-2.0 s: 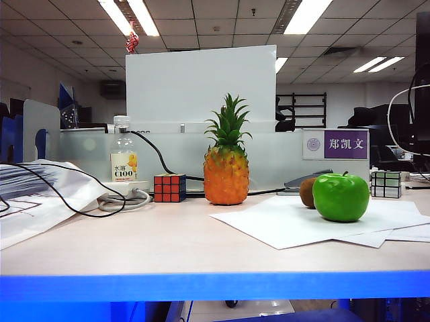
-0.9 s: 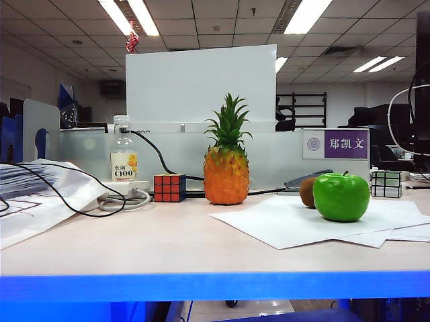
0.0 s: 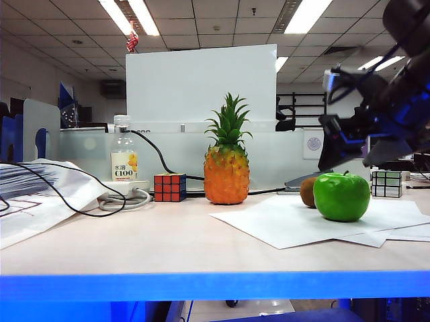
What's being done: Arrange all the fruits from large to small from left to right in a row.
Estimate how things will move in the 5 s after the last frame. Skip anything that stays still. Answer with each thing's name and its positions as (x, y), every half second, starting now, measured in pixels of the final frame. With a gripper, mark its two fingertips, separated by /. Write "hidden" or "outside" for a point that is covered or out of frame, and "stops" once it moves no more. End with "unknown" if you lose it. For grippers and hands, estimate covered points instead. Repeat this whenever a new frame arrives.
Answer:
green apple: (341, 197) (341, 197) (339, 197) (337, 196) (320, 194) (260, 188) (270, 213) (288, 211) (287, 218) (277, 217) (283, 220)
robot's right gripper: (321, 169)/(365, 165) (324, 190)/(368, 182) (319, 194)/(363, 186) (322, 194)/(359, 187) (315, 191)/(351, 187) (246, 181)/(281, 180) (252, 209)/(290, 197) (273, 206)/(311, 193) (267, 209)/(305, 199) (257, 210)/(295, 199) (253, 198)/(300, 186)

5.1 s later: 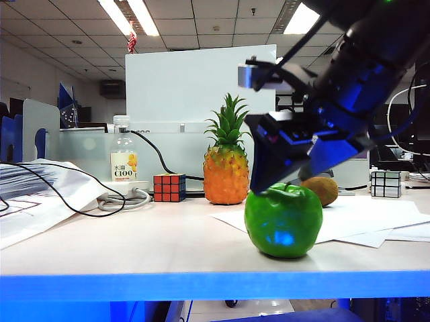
brown kiwi: (319, 192) (319, 192) (319, 192) (319, 192) (319, 192) (320, 192) (322, 191) (323, 153) (355, 83) (412, 127) (423, 200)
robot's right gripper: (253, 192)/(300, 180) (263, 119)/(309, 111) (299, 119)/(338, 113) (294, 163)/(331, 156) (303, 181)/(339, 173) (303, 189)/(339, 182) (309, 187)/(332, 182) (306, 153)/(329, 150) (339, 52)/(366, 51) (406, 118)/outside (413, 186)/outside

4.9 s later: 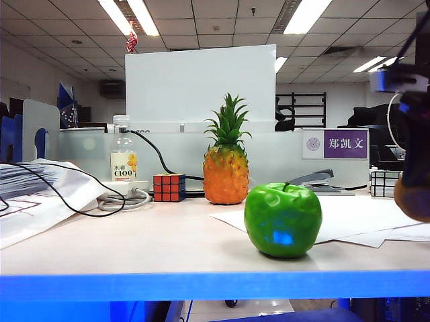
brown kiwi: (422, 198) (425, 206) (427, 211) (428, 224) (426, 221) stops
robot's left gripper: outside outside outside outside outside outside outside (147, 54)/(171, 36) (188, 84)/(213, 76) (215, 95)/(238, 86) (223, 116)/(249, 112)
robot's right gripper: (411, 182)/outside (413, 190)/outside (421, 197)/outside (422, 210)/outside (416, 208)/outside (404, 204)/outside (379, 188)/outside (323, 108)/(368, 123) (319, 67)/(361, 87) (320, 69)/(362, 91) (320, 69)/(362, 91)

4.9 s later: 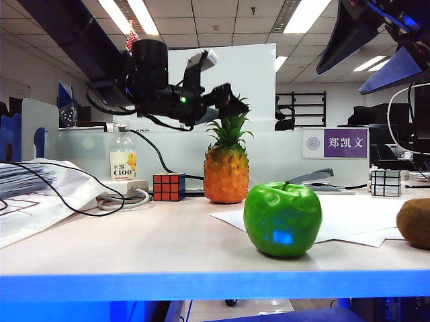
pineapple: (226, 158) (226, 158) (223, 144) (199, 77) (174, 3) hidden hidden hidden (75, 101) (104, 146) (118, 166)
robot's left gripper: (226, 114)/(251, 108) (230, 114)/(233, 114) (227, 102)/(230, 102) (212, 18)/(215, 17) outside outside outside outside (75, 11)/(79, 8) (113, 57)/(117, 54) (125, 79)/(129, 77)
robot's right gripper: (320, 69)/(362, 91) (319, 67)/(361, 88) (318, 65)/(360, 86) (326, 30)/(368, 53) outside outside outside outside outside stops

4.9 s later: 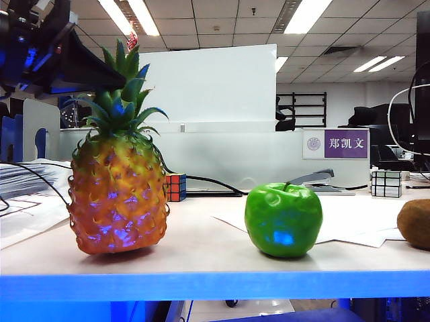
robot's left gripper: (123, 79)/(127, 77) (123, 80)/(135, 71) (115, 71)/(148, 45) (110, 2)/outside outside outside outside outside outside outside outside

